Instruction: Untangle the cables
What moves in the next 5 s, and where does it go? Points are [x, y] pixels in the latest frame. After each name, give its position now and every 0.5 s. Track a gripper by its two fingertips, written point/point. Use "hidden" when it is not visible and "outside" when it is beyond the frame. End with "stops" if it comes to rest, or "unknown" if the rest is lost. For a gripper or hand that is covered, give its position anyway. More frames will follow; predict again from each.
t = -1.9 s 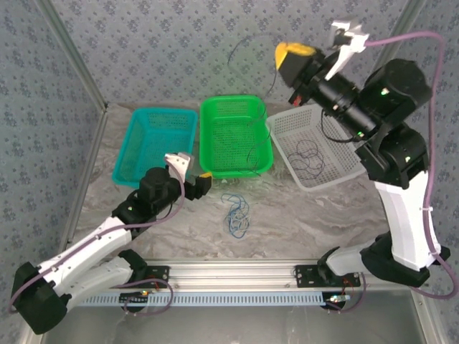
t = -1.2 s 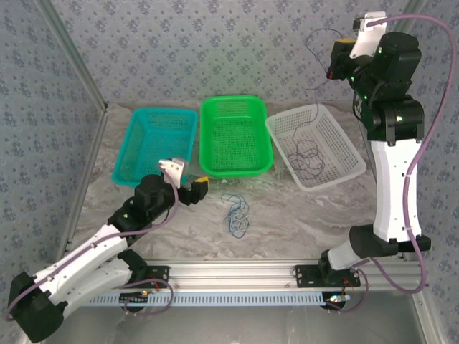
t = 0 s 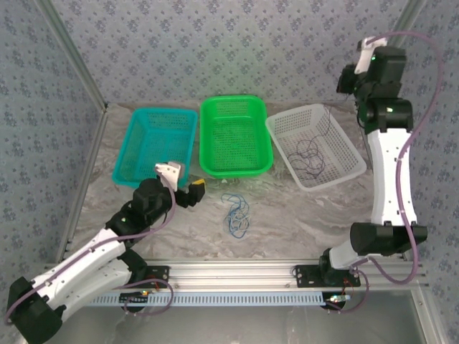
black cable: [323, 132] [311, 163] stops
white cable: [240, 217] [240, 217] [240, 217] [240, 217] [240, 217] [255, 199] [251, 191] [248, 181] [244, 172] [239, 162] [231, 153]
white cable: [239, 221] [239, 221] [239, 221] [239, 221] [239, 221] [246, 211] [241, 208] [245, 215] [248, 222] [251, 227] [252, 229]
white cable: [238, 219] [238, 219] [238, 219] [238, 219] [238, 219] [245, 212] [240, 210] [243, 217] [246, 223] [248, 227] [248, 227]
blue cable: [237, 217] [237, 217] [237, 217] [237, 217] [237, 217] [244, 219] [240, 216] [243, 223] [246, 230] [248, 234] [248, 234]
blue cable: [236, 209] [236, 209] [236, 209] [236, 209] [236, 209] [242, 209] [238, 208] [240, 212] [243, 216] stops
robot's left gripper: [181, 173]/[202, 180] [186, 180]/[205, 187] [207, 197]/[221, 208] [239, 206]/[247, 219] [246, 214]/[247, 216] [248, 195]/[248, 195] [244, 187]/[244, 187] [246, 187]/[246, 187] [239, 180]/[239, 180] [226, 152]/[226, 152] [223, 132]/[223, 132]
robot's right gripper: [351, 68]/[352, 68] [316, 124]/[336, 125] [289, 160]/[308, 163] [286, 181]/[304, 186] [289, 181]/[307, 187] [282, 189]/[299, 191] [258, 199]/[276, 194] [240, 195]/[263, 190] [241, 198]/[262, 197] [250, 210]/[272, 211] [250, 208]/[272, 209]

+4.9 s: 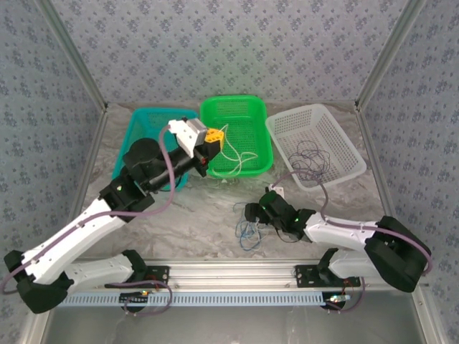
white cable: [233, 156] [224, 142] [236, 158] stops
white cable: [252, 229] [252, 229] [252, 229] [253, 229] [255, 229] [255, 229] [257, 229] [262, 226] [259, 213] [255, 191] [257, 166]
robot's left gripper: [223, 134]/[223, 134] [226, 120]/[226, 120] [225, 126]/[239, 130] [219, 143]/[241, 154] [214, 166]/[235, 179] [210, 170]/[231, 183] [210, 169]/[232, 182] [210, 168]/[232, 182] [216, 173]/[234, 190] [235, 182]/[247, 202] [252, 181]/[263, 201]
robot's right gripper: [250, 208]/[272, 210] [253, 206]/[275, 207] [261, 208]/[278, 209] [264, 200]/[283, 204] [273, 218]/[289, 227] [272, 222]/[281, 234] [276, 230]/[278, 234] [278, 204]/[279, 205] [262, 179]/[262, 179] [247, 153]/[248, 152] [241, 137]/[242, 136]

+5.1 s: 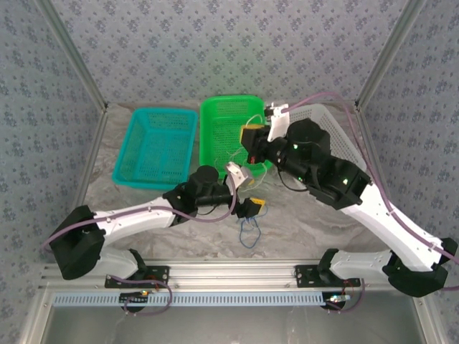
white cable: [257, 161] [243, 133] [248, 125] [234, 145] [231, 152] stops
blue cable: [250, 230] [250, 230] [250, 230] [250, 230] [250, 230] [250, 230] [250, 230] [250, 230] [249, 227] [248, 222] [247, 219]
blue cable: [251, 211] [251, 211] [251, 211] [251, 211] [251, 211] [251, 211] [251, 211] [251, 211] [249, 211] [245, 211] [241, 211]
robot's left gripper: [254, 183]/[264, 202] [252, 182]/[263, 196] [226, 182]/[246, 198] [208, 185]/[230, 199] [212, 193]/[232, 208] [215, 196]/[234, 212] [210, 191]/[230, 204] [210, 191]/[230, 203] [207, 190]/[228, 202] [211, 185]/[231, 198] [211, 192]/[228, 205]
robot's right gripper: [242, 129]/[243, 129] [251, 91]/[252, 91] [240, 95]/[240, 95] [230, 121]/[237, 121] [231, 124]/[252, 123] [259, 188]/[275, 188] [254, 227]/[266, 227] [256, 235]/[267, 236] [265, 226]/[265, 226] [261, 201]/[262, 201] [256, 212]/[256, 212]

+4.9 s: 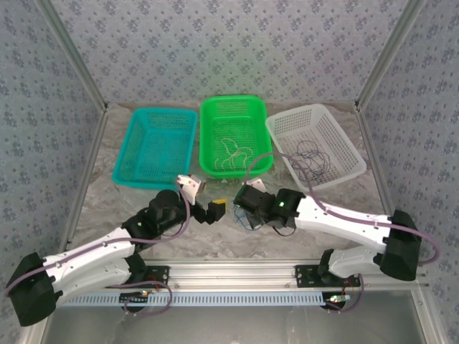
white cable: [244, 215] [237, 213] [235, 213] [229, 214] stops
blue cable: [247, 219] [245, 219] [245, 216] [256, 217] [256, 212] [253, 210] [250, 208] [253, 205] [259, 199] [258, 188] [200, 171]
blue cable: [242, 211] [237, 209] [236, 208] [233, 209] stops
robot's left gripper: [207, 187]/[226, 200] [223, 208]/[238, 220] [226, 206]/[234, 209] [217, 206]/[224, 209] [212, 192]/[231, 199] [213, 190]/[233, 204] [224, 194]/[241, 209] [235, 196]/[238, 199] [238, 190]/[238, 190] [240, 197]/[240, 197] [224, 186]/[224, 186]
robot's right gripper: [258, 210]/[258, 210] [252, 212]/[253, 212] [253, 210]/[254, 210] [278, 212]/[279, 212] [281, 203]/[281, 203] [277, 201]/[278, 201] [269, 198]/[270, 197] [264, 196]/[264, 196] [278, 191]/[279, 191] [284, 177]/[284, 177] [275, 169]/[281, 176]

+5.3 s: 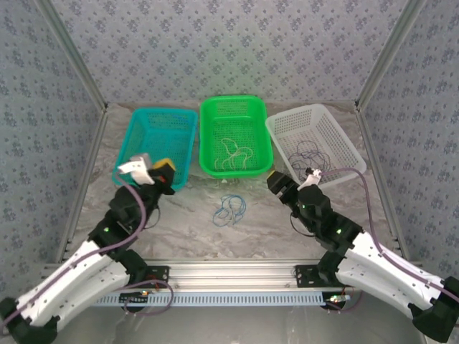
white cable: [229, 214] [229, 214] [229, 214] [229, 214] [229, 214] [229, 213] [229, 205] [227, 197] [227, 195] [222, 192] [222, 190]
blue cable: [231, 209] [231, 209] [231, 209] [231, 209] [231, 209] [231, 209] [229, 210] [229, 211] [229, 211] [227, 215] [225, 218]
robot's left gripper: [170, 160]/[171, 160] [145, 166]/[145, 166] [148, 173]/[159, 166] [173, 176]/[190, 178] [209, 210]/[220, 218] [221, 209]/[222, 210] [226, 199]/[226, 199] [228, 192]/[228, 192] [229, 188]/[229, 188] [215, 181]/[215, 181] [220, 183]/[220, 183]
robot's right gripper: [271, 173]/[283, 182] [263, 188]/[279, 194] [254, 198]/[272, 200] [245, 205]/[263, 205] [253, 199]/[269, 199] [255, 200]/[272, 201] [243, 203]/[264, 201] [234, 195]/[255, 194] [234, 193]/[253, 194] [250, 208]/[270, 210] [244, 200]/[265, 199]

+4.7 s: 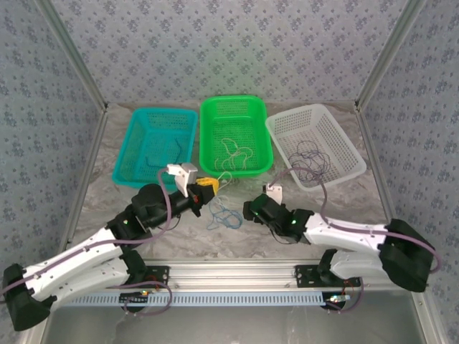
white cable: [220, 191] [224, 190] [227, 189] [230, 184] [231, 177] [227, 163] [229, 148] [229, 134] [219, 125] [222, 118] [222, 120]
blue cable: [225, 218] [225, 218] [225, 218] [235, 220] [243, 222] [247, 223] [247, 222] [246, 222] [243, 218] stops
robot's left gripper: [217, 182]/[217, 182] [223, 184]/[223, 184] [227, 184]/[227, 184] [227, 174]/[227, 174] [222, 172]/[222, 172] [213, 152]/[213, 152] [207, 125]/[207, 125] [207, 89]/[207, 89] [198, 70]/[198, 70] [207, 61]/[207, 61] [207, 62]/[207, 62]
robot's right gripper: [249, 205]/[270, 207] [238, 196]/[258, 195] [223, 186]/[242, 185] [221, 194]/[239, 195] [236, 208]/[255, 209] [238, 207]/[256, 209] [240, 205]/[257, 208] [240, 204]/[257, 209] [245, 207]/[256, 209] [247, 207]/[256, 209] [237, 210]/[254, 209]

